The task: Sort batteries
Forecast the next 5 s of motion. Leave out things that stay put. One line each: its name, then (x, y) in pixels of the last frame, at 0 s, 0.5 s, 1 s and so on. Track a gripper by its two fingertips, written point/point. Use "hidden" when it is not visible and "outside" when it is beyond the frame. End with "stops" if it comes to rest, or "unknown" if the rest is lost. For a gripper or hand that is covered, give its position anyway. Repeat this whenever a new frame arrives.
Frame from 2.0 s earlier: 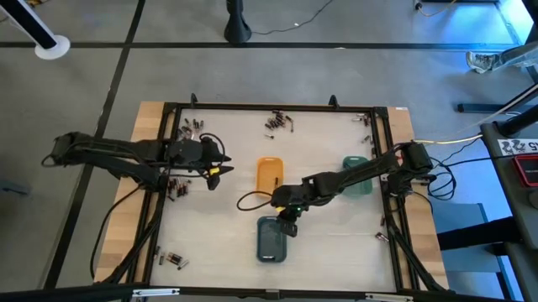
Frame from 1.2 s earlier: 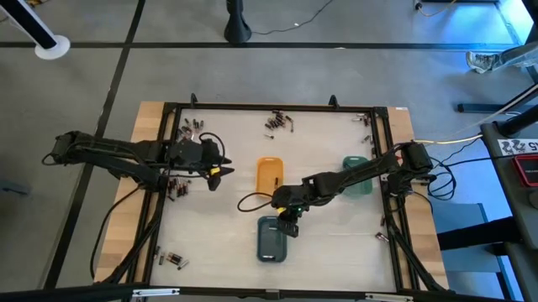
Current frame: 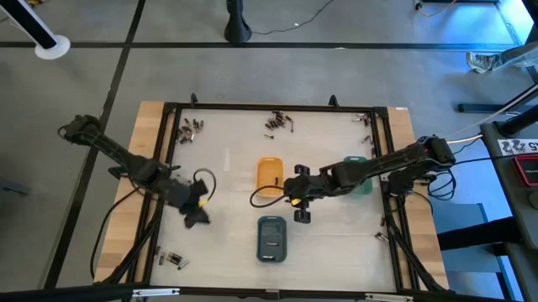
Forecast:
robot's left gripper: (208, 221)/(209, 225) (189, 253)/(191, 258) (183, 263)/(187, 269) (182, 263)/(185, 269) (185, 260)/(186, 261) (197, 254)/(198, 254) (227, 216)/(227, 217) (267, 222)/(267, 224) stops
robot's right gripper: (285, 201)/(286, 196) (284, 199)/(284, 194) (284, 198)/(285, 193) (285, 198)/(285, 192) (285, 197)/(285, 192) (286, 197)/(286, 192) (286, 197)/(287, 192) (305, 198)/(307, 193) (320, 202)/(322, 197) (338, 205)/(341, 200) (350, 215)/(353, 211)

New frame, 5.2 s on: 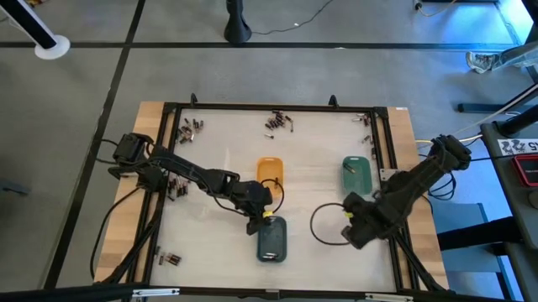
slim silver and black battery: hidden (273, 234) (277, 250) stops
robot's left gripper: (271, 222)/(271, 223) (271, 224)/(271, 228) (272, 217)/(272, 226) (271, 207)/(270, 215) (270, 207)/(270, 215) (269, 206)/(269, 215) (268, 207)/(268, 215) (267, 207)/(267, 215) (268, 206)/(268, 214) (262, 211)/(262, 220) (243, 200)/(245, 208)
robot's right gripper: (357, 221)/(361, 217) (375, 238)/(379, 234) (377, 239)/(380, 236) (380, 243)/(384, 240) (380, 239)/(383, 236) (376, 240)/(380, 237) (372, 242)/(375, 239) (374, 235)/(375, 234) (359, 236)/(360, 235) (295, 229)/(296, 228) (269, 236)/(269, 234)

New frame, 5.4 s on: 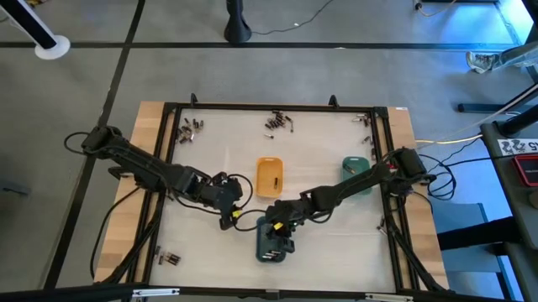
robot's left gripper: (240, 200)/(242, 208) (233, 199)/(236, 207) (193, 226)/(195, 234) (172, 246)/(172, 255) (175, 249)/(173, 259) (177, 254)/(174, 264) (169, 263)/(167, 270) (172, 260)/(170, 267) (172, 257)/(171, 261) (173, 260)/(173, 262) (189, 249)/(189, 251)
robot's right gripper: (268, 238)/(268, 236) (269, 239)/(269, 235) (267, 229)/(266, 225) (270, 227)/(269, 222) (272, 226)/(272, 222) (273, 226)/(273, 221) (273, 224)/(272, 219) (273, 224)/(273, 219) (273, 223)/(273, 219) (273, 225)/(273, 221) (292, 207)/(293, 203)

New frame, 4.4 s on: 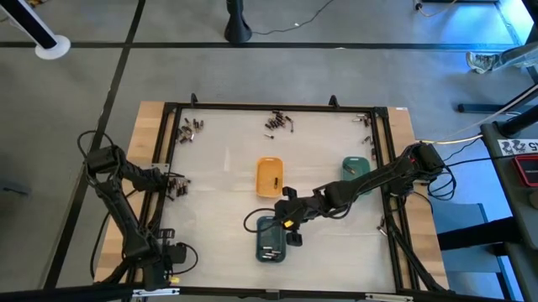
large black and copper battery: hidden hidden hidden (256, 197) (266, 190) (277, 184) (280, 182) (280, 183) (295, 178) hidden hidden
robot's left gripper: (174, 259)/(173, 261) (182, 256)/(182, 259) (221, 217)/(221, 220) (266, 183)/(266, 186) (278, 180)/(278, 183) (281, 178)/(281, 181) (283, 180)/(283, 183) (283, 181)/(283, 184) (276, 174)/(277, 182) (256, 176)/(259, 185) (256, 176)/(258, 185)
robot's right gripper: (273, 224)/(273, 220) (285, 214)/(285, 210) (327, 189)/(329, 185) (298, 201)/(299, 196) (284, 188)/(283, 181) (279, 194)/(278, 181) (276, 193)/(276, 182) (277, 188)/(277, 185) (293, 181)/(294, 178) (346, 177)/(347, 176) (359, 184)/(361, 183)

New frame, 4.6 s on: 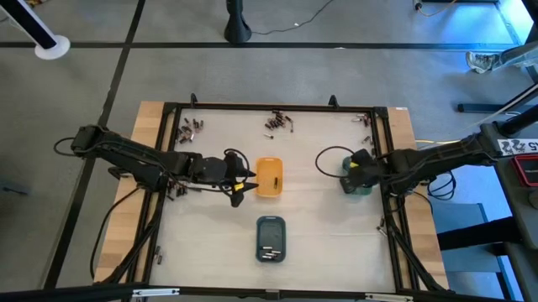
robot's right gripper: (351, 177)/(353, 176) (358, 184)/(360, 183) (352, 185)/(355, 184) (356, 188)/(359, 187) (355, 189)/(360, 187) (350, 173)/(356, 170) (348, 227)/(351, 222) (376, 237)/(381, 233) (378, 233)/(383, 230) (377, 233)/(382, 230) (375, 231)/(376, 231)

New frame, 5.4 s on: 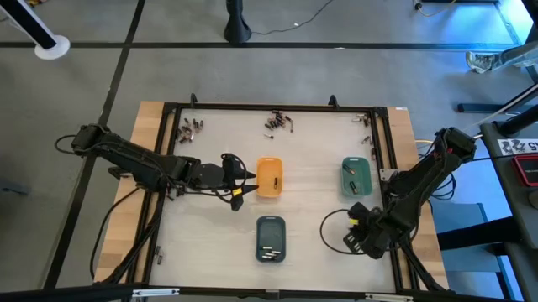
slim silver and black battery: hidden (296, 223) hidden hidden hidden hidden (267, 233) stops
robot's right gripper: (349, 233)/(350, 232) (297, 225)/(297, 225) (274, 227)/(274, 226) (269, 229)/(269, 228) (269, 230)/(269, 229) (270, 230)/(270, 228) (272, 230)/(273, 224) (327, 207)/(330, 201) (375, 213)/(381, 211) (370, 225)/(376, 224) (378, 224)/(384, 224)

